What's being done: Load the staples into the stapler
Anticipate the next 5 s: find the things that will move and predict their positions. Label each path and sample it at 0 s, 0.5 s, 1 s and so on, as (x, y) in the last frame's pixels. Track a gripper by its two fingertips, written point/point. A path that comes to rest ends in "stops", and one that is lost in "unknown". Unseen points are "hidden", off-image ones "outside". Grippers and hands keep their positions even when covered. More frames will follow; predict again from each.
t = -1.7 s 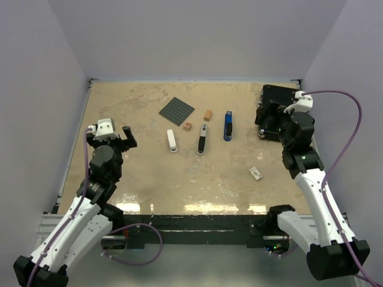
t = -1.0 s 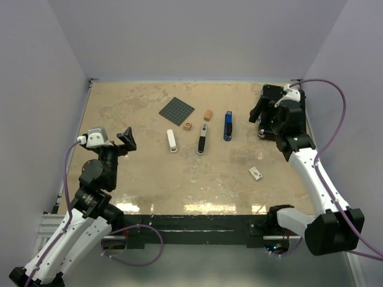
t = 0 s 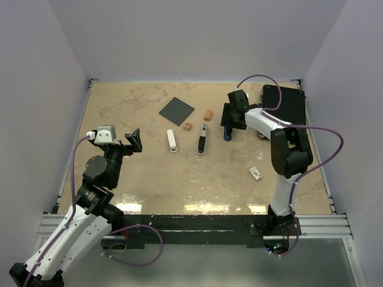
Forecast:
blue stapler: (228, 126) (221, 130) (205, 148) (188, 174) (189, 176) (189, 176) (189, 176) (189, 176) (180, 173) (173, 171) (173, 171)
robot's left gripper: (114, 129)/(138, 129) (121, 129)/(145, 131) (136, 128)/(158, 137) (150, 132)/(166, 153) (163, 139)/(173, 161) (196, 160)/(197, 181) (205, 167)/(204, 182) (204, 173)/(203, 179) (193, 166)/(194, 172) (185, 163)/(186, 177) (187, 141)/(193, 163)
robot's right gripper: (225, 125)/(237, 127) (230, 132)/(236, 133) (200, 151)/(205, 147) (193, 178)/(195, 173) (202, 158)/(215, 147) (223, 141)/(242, 142) (225, 138)/(242, 141) (222, 139)/(240, 142) (217, 146)/(233, 147) (235, 153)/(255, 159) (248, 161)/(266, 170)

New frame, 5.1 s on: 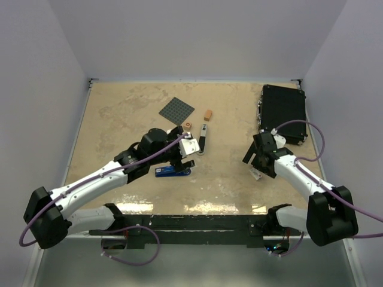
white staple box: (256, 173) (251, 172) (242, 170) (221, 166) stops
robot's left gripper: (186, 139)/(193, 161) (180, 132)/(191, 153) (179, 130)/(190, 152) (183, 131)/(194, 152) (201, 144)/(207, 164) (204, 144)/(215, 158) (204, 150)/(217, 159) (204, 154)/(217, 162) (206, 157)/(218, 163) (206, 161)/(214, 163) (208, 162)/(214, 164)
robot's right gripper: (248, 162)/(267, 172) (248, 166)/(262, 177) (234, 166)/(246, 170) (212, 166)/(230, 165) (228, 161)/(238, 165) (224, 165)/(229, 168) (223, 166)/(228, 168) (223, 167)/(226, 169) (225, 167)/(225, 168) stops

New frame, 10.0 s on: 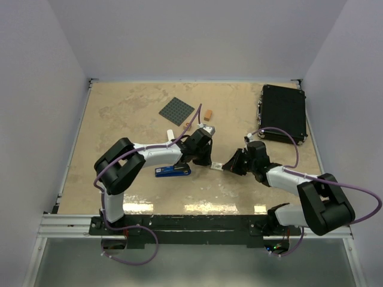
robot's left gripper: (211, 164)/(211, 164) (207, 162)/(207, 162) (207, 162)/(214, 164) (210, 165)/(214, 166) (213, 166)/(213, 166) (211, 164)/(211, 164) (208, 163)/(213, 164) (214, 163)/(219, 164) stops

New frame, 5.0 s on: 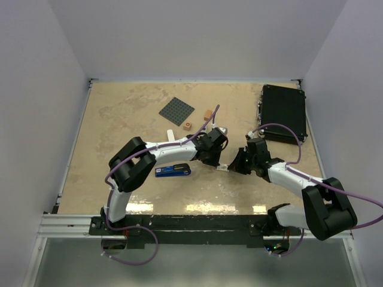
white staple box: (223, 167) (223, 167) (223, 167) (223, 167) (226, 166) (232, 164) (238, 163) (240, 163) (240, 163) (240, 163) hidden
robot's left gripper: (215, 164)/(217, 164) (213, 165)/(215, 165) (214, 165)/(215, 166) (215, 165)/(215, 165) (211, 163)/(211, 163) (209, 162)/(209, 162) (211, 161)/(213, 162) (205, 159)/(216, 162) (183, 146)/(199, 159) (177, 158)/(185, 175) (183, 168)/(185, 173)
robot's right gripper: (229, 168)/(229, 168) (229, 168)/(229, 168) (229, 168)/(229, 168) (229, 168)/(229, 168) (232, 167)/(232, 167) (237, 165)/(238, 165) (245, 163)/(247, 164) (242, 156)/(255, 161) (222, 148)/(238, 146) (210, 154)/(225, 148) (211, 161)/(225, 152)

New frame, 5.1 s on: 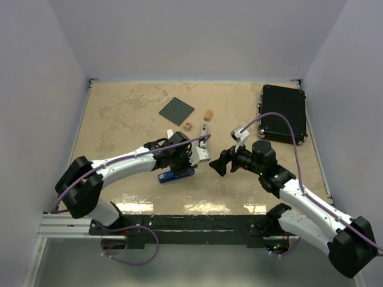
blue stapler: (177, 175) (183, 170) (187, 170) (189, 166) (187, 154) (190, 154) (193, 154) (194, 153) (192, 154) stops
robot's left gripper: (184, 167)/(186, 173) (187, 163)/(188, 170) (191, 162)/(191, 170) (191, 158)/(192, 166) (170, 137)/(172, 144) (149, 131)/(154, 133) (142, 143)/(146, 136) (136, 139)/(147, 133) (170, 141)/(177, 161) (185, 150)/(187, 162) (188, 151)/(189, 156)
robot's right gripper: (209, 164)/(222, 153) (200, 175)/(204, 157) (194, 177)/(195, 161) (192, 171)/(193, 163) (194, 159)/(196, 150) (201, 146)/(204, 139) (203, 144)/(205, 136) (198, 144)/(200, 136) (193, 145)/(195, 137) stops

